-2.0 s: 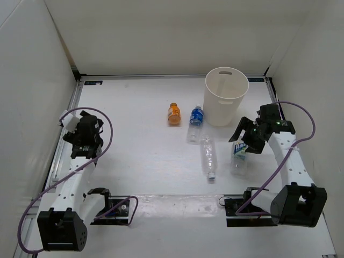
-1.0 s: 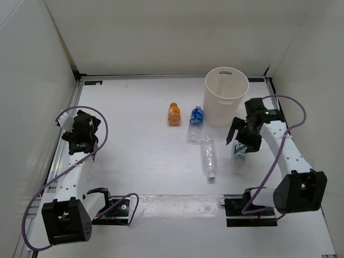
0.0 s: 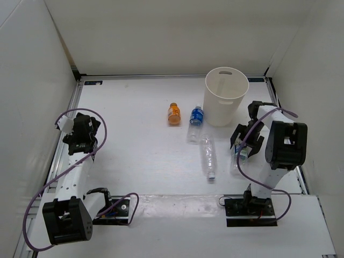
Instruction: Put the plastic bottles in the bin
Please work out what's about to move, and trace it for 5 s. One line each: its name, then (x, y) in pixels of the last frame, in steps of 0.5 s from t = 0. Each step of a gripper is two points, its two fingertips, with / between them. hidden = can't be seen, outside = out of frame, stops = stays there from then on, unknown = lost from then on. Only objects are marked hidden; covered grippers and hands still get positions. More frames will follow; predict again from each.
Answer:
clear bottle with green and blue label: (239, 156) (237, 155) (249, 135) (255, 91) (233, 73) (227, 83) (225, 92) stops
robot's left gripper: (82, 138)/(91, 122) (82, 138)/(91, 122) (82, 139)/(90, 122) (83, 137)/(95, 123) (91, 131)/(102, 117) (88, 133)/(96, 117) (93, 133)/(97, 117) (86, 91)/(92, 77) (146, 80)/(155, 75) (158, 108)/(170, 103) (162, 113)/(175, 108)
robot's right gripper: (231, 149)/(247, 157) (233, 149)/(245, 154) (248, 128)/(258, 138) (260, 69)/(267, 80) (236, 61)/(245, 70) (225, 71)/(238, 77) (225, 76)/(242, 82) (252, 76)/(273, 85) (250, 95)/(269, 105) (253, 108)/(273, 118) (259, 112)/(279, 122)

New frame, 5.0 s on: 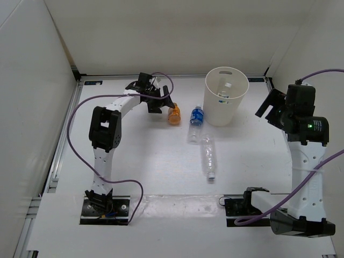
small orange bottle: (174, 114) (174, 114) (174, 114) (173, 104) (176, 64) (216, 50) (228, 75) (231, 95) (228, 101) stops
robot's left gripper: (162, 113)/(175, 108) (166, 117)/(179, 113) (169, 119)/(182, 115) (171, 115)/(182, 111) (167, 63)/(175, 58) (220, 64)/(225, 66) (223, 80)/(230, 80) (213, 74)/(223, 72) (190, 86)/(199, 83) (186, 111)/(197, 107) (186, 128)/(199, 125)
robot's right gripper: (259, 112)/(279, 122) (258, 114)/(278, 124) (258, 114)/(278, 124) (257, 115)/(277, 124) (252, 116)/(271, 125) (252, 117)/(272, 126) (254, 121)/(274, 130) (252, 122)/(272, 131) (249, 119)/(268, 128) (250, 120)/(269, 129) (251, 123)/(271, 131)

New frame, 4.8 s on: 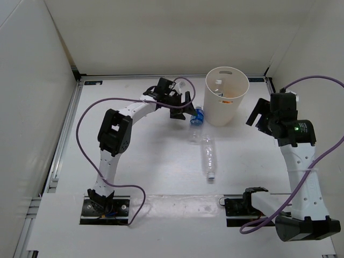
clear bottle with blue label: (196, 124) (196, 124) (196, 123) (187, 108) (184, 52) (209, 36) (226, 56) (226, 78) (228, 90) stops
robot's left gripper: (185, 119)/(197, 116) (186, 130)/(200, 127) (189, 131)/(199, 128) (184, 126)/(193, 124) (174, 48)/(181, 45) (219, 48)/(224, 51) (224, 67)/(230, 69) (222, 71)/(231, 72) (209, 73)/(218, 73) (137, 72)/(152, 68) (121, 109)/(135, 103)
robot's right gripper: (251, 121)/(270, 130) (253, 125)/(273, 134) (253, 128)/(273, 136) (250, 127)/(270, 134) (249, 127)/(269, 134) (251, 127)/(271, 135) (251, 127)/(272, 135) (251, 127)/(271, 135) (250, 127)/(271, 135) (223, 136)/(241, 140) (197, 146)/(214, 147)

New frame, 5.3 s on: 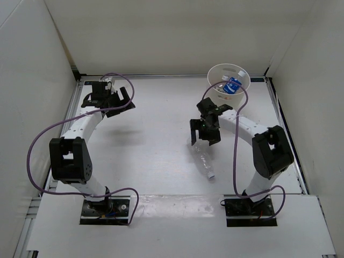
clear unlabeled bottle: (202, 157) (203, 157) (201, 156) (214, 134) (238, 92) (231, 77) (224, 77) (221, 81) (218, 83) stops
robot's left gripper: (120, 112)/(134, 106) (119, 113)/(134, 107) (118, 116)/(133, 110) (114, 116)/(129, 109) (111, 116)/(124, 107) (112, 114)/(124, 104) (109, 114)/(120, 104) (108, 116)/(119, 105) (108, 117)/(119, 107) (106, 122)/(118, 113) (103, 123)/(117, 116)
robot's right gripper: (193, 144)/(209, 145) (192, 152)/(207, 150) (195, 152)/(206, 150) (193, 140)/(205, 137) (239, 73)/(251, 77) (233, 53)/(244, 58) (224, 59)/(236, 64) (227, 58)/(244, 67) (254, 78)/(271, 89) (249, 107)/(265, 118) (243, 119)/(261, 128)

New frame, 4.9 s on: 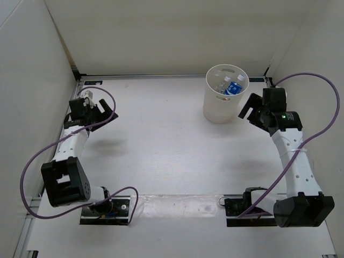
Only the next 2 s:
robot's left gripper: (104, 124)/(117, 116) (98, 127)/(114, 119) (97, 131)/(112, 123) (98, 133)/(116, 129) (90, 142)/(107, 134)
robot's right gripper: (242, 115)/(259, 124) (241, 134)/(257, 143) (234, 142)/(251, 149) (230, 146)/(248, 151) (227, 147)/(246, 151)

